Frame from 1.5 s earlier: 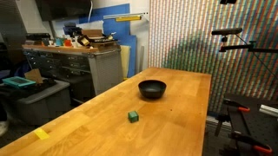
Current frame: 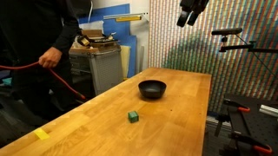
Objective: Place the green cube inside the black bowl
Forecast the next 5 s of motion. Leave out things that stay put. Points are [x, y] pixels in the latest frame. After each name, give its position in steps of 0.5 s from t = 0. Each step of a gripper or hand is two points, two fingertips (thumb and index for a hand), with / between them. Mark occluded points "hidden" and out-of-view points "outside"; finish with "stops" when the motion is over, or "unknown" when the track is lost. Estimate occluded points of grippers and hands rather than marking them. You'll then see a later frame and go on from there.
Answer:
green cube: [133, 117] [133, 117] [133, 117] [133, 117] [133, 117] [133, 117] [133, 117] [133, 117] [132, 115] [130, 113] [128, 99]
human hand on the left: outside [4, 62]/[2, 68] [15, 61]/[13, 67] [22, 58]/[22, 63] [25, 55]/[25, 59] [28, 58]/[26, 61] [35, 60]/[33, 65] [36, 59]/[33, 64] [32, 58]/[29, 63] [27, 57]/[24, 62] [29, 60]/[27, 66]
human hand on the right: [40, 63]/[43, 66] [44, 60]/[47, 64] [52, 59]/[55, 64] [46, 56]/[49, 60] [39, 53]/[41, 57] [55, 59]/[57, 63] [65, 53]/[67, 59] [62, 59]/[69, 60] [60, 59]/[67, 59] [57, 58]/[64, 57] [56, 58]/[63, 57]
gripper: [189, 24]/[180, 26] [166, 48]/[150, 52] [144, 60]/[126, 62] [133, 69]/[116, 73] [134, 88]/[117, 92] [137, 99]/[119, 103] [140, 106]/[121, 109] [141, 112]/[124, 114] [136, 117]/[128, 118] [135, 115]/[126, 116] [131, 100]/[123, 100]

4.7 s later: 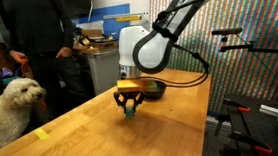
green cube: [130, 112] [127, 92] [132, 79] [140, 75] [146, 76] [150, 79] [152, 86] [151, 90] stops
human hand on the left: [25, 57]/[23, 62] [30, 61]/[28, 67] stops
gripper: [134, 111]/[125, 112] [130, 93]/[122, 93] [135, 79]/[128, 78] [144, 75]/[137, 74] [151, 76]/[144, 75] [153, 79]/[147, 79] [156, 85]/[149, 85] [157, 85]/[145, 85] [155, 78]/[141, 78] [153, 69]/[139, 70] [154, 67]/[140, 70]

